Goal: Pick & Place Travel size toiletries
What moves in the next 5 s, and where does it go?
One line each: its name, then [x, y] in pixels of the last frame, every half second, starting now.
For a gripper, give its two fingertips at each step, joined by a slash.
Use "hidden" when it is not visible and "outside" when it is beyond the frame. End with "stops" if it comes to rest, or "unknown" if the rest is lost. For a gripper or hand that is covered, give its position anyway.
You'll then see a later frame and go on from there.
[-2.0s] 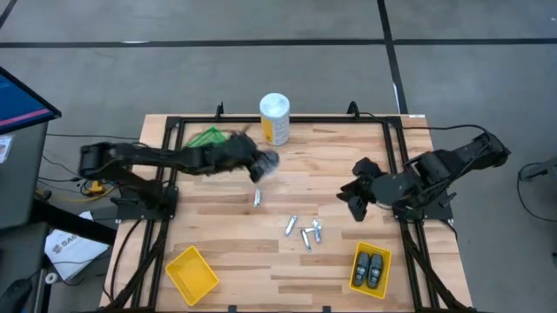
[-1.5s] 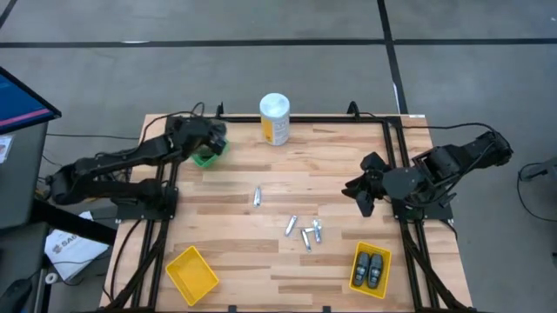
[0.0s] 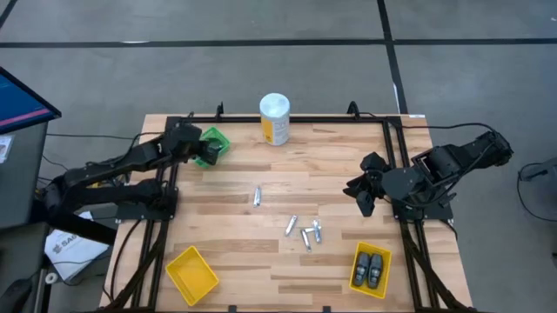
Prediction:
small silver tube: [317, 230] [317, 230] [317, 230] [317, 230] hidden hidden hidden hidden hidden [279, 170] [267, 166]
robot's left gripper: [209, 142]/[210, 143] [200, 149]/[200, 149] [209, 130]/[210, 130] [214, 129]/[215, 131] [204, 126]/[206, 128] [205, 126]/[206, 129] [203, 127]/[204, 129] [203, 126]/[204, 128] [206, 133]/[206, 136] [231, 138]/[226, 148] [264, 153]/[257, 164]
robot's right gripper: [343, 191]/[346, 185] [343, 190]/[346, 185] [338, 189]/[340, 183] [350, 183]/[354, 180] [324, 228]/[337, 219] [311, 236]/[323, 228] [315, 241]/[325, 234] [321, 237]/[323, 236] [301, 216]/[303, 214] [278, 180]/[279, 178] [266, 175]/[267, 173]

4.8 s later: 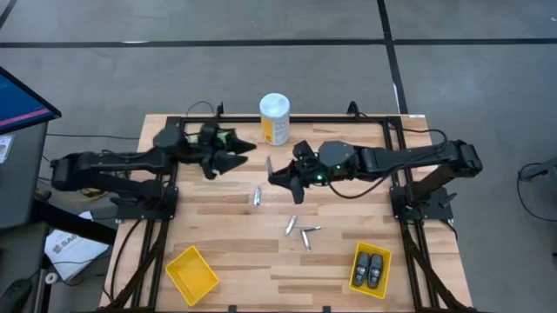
small silver tube: [269, 167] [265, 164] [263, 163] [258, 168] [254, 173] [237, 201] [214, 240] hidden hidden [193, 273] [193, 273]
robot's left gripper: [257, 147]/[249, 159] [268, 153]/[261, 163] [271, 159]/[265, 168] [269, 164]/[267, 167] [268, 164]/[267, 165] [244, 195]/[242, 196] [202, 261]/[201, 263] [189, 272]/[188, 275] [191, 270]/[187, 280] [207, 251]/[205, 265] [225, 213]/[225, 225]
robot's right gripper: [269, 179]/[269, 177] [264, 176]/[265, 174] [262, 177]/[262, 175] [261, 175]/[262, 173] [261, 176]/[262, 173] [273, 206]/[273, 196] [287, 222]/[287, 213] [286, 219]/[286, 211] [287, 219]/[288, 211] [306, 212]/[316, 205] [305, 237]/[312, 224]

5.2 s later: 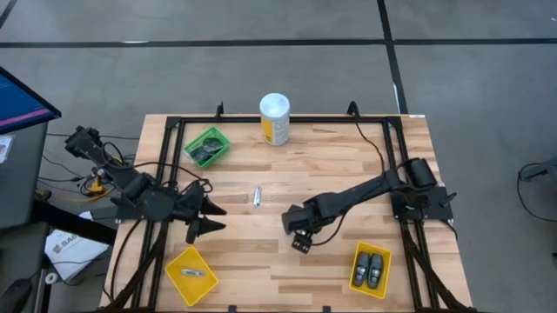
small silver tube: hidden hidden hidden [312, 230] [296, 222] [286, 220] [283, 219] [282, 218] [286, 225] [288, 222] [295, 192]
small silver tube: hidden hidden hidden hidden [288, 216] [286, 217] [283, 216] [281, 214] [285, 221] [287, 217] [295, 185]
robot's left gripper: [227, 213]/[226, 226] [228, 214]/[228, 226] [228, 214]/[228, 226] [228, 212]/[228, 224] [236, 195]/[239, 207] [270, 187]/[264, 204] [280, 197]/[269, 211] [290, 201]/[275, 216] [282, 212]/[265, 221] [278, 215]/[263, 222] [283, 207]/[269, 215]
robot's right gripper: [303, 239]/[310, 224] [306, 239]/[313, 223] [311, 233]/[312, 230] [308, 226]/[309, 225] [285, 210]/[285, 209] [279, 205]/[279, 204] [275, 206]/[275, 205] [274, 202]/[274, 201] [279, 212]/[278, 211] [279, 209]/[278, 207] [295, 180]/[294, 179]

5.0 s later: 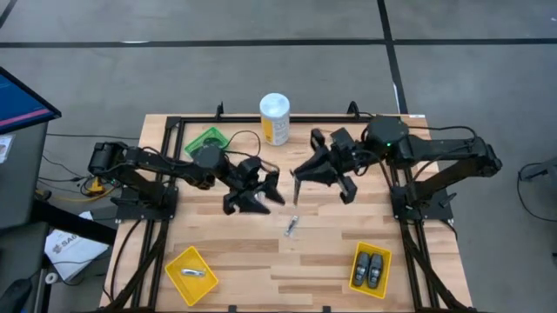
small silver tube: [296, 190] [290, 168] [292, 182] [312, 226] [315, 227] [315, 227] [315, 227] [315, 228] [310, 229] [292, 217] [217, 275]
small silver tube: [295, 183] [291, 160] [289, 172] [303, 227] [306, 227] [306, 227] [306, 227] [307, 227] [307, 224] [292, 213] [218, 270]
robot's left gripper: [285, 203]/[272, 212] [290, 175]/[281, 183] [284, 177]/[272, 183] [278, 180]/[264, 187] [292, 189]/[294, 203] [305, 207]/[310, 222] [305, 213]/[310, 227] [307, 219]/[311, 231] [307, 223]/[308, 225] [290, 211]/[291, 213] [211, 270]/[209, 273]
robot's right gripper: [295, 178]/[294, 176] [290, 156]/[290, 153] [281, 160]/[281, 158] [292, 176]/[292, 176] [330, 200]/[330, 200] [336, 203]/[336, 203] stops

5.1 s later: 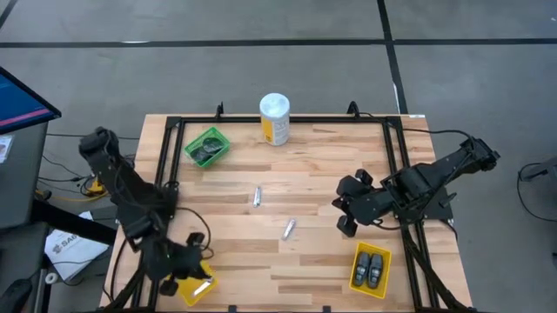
small silver tube: [257, 197] [257, 197] [257, 197] [257, 197] [257, 197] hidden hidden hidden hidden [230, 204] [184, 218]
robot's left gripper: [204, 276]/[203, 278] [187, 279]/[186, 282] [194, 273]/[192, 278] [206, 265]/[201, 280] [246, 179]/[254, 190] [256, 184]/[264, 193] [254, 186]/[263, 194] [257, 190]/[259, 191] [262, 189]/[264, 190] [247, 191]/[248, 192] [198, 222]/[196, 223]

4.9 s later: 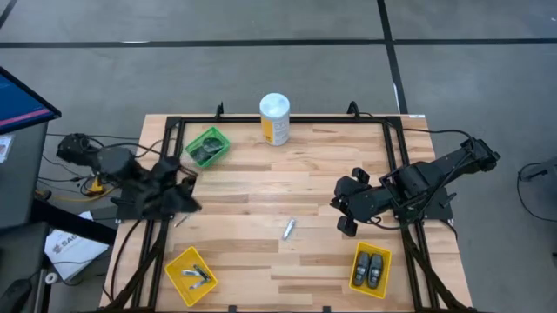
small silver tube: [184, 218] hidden hidden hidden [187, 278] stops
robot's left gripper: [202, 209]/[200, 210] [200, 276]/[198, 279] [196, 287]/[194, 290] [196, 280]/[192, 287] [235, 250]/[232, 265] [275, 194]/[280, 206] [292, 198]/[298, 209] [297, 202]/[302, 214] [287, 216]/[292, 227] [282, 215]/[287, 226] [261, 208]/[268, 218]

